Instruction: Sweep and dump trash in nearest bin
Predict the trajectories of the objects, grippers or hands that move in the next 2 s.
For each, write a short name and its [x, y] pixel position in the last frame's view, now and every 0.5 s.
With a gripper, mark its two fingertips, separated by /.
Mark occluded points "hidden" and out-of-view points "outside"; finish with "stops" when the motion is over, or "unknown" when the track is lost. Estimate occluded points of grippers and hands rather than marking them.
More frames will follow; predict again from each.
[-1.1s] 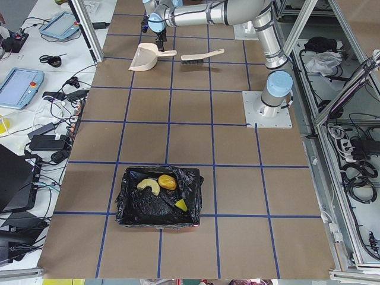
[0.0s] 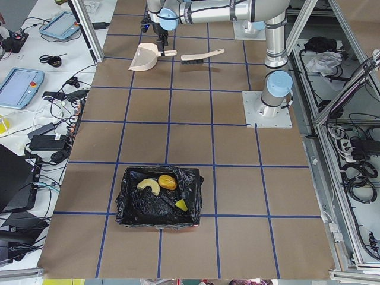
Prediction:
robot's left gripper: [164, 56]/[166, 46] [173, 50]/[176, 40] [180, 39]/[184, 29] [176, 45]/[180, 32] [177, 45]/[181, 32]

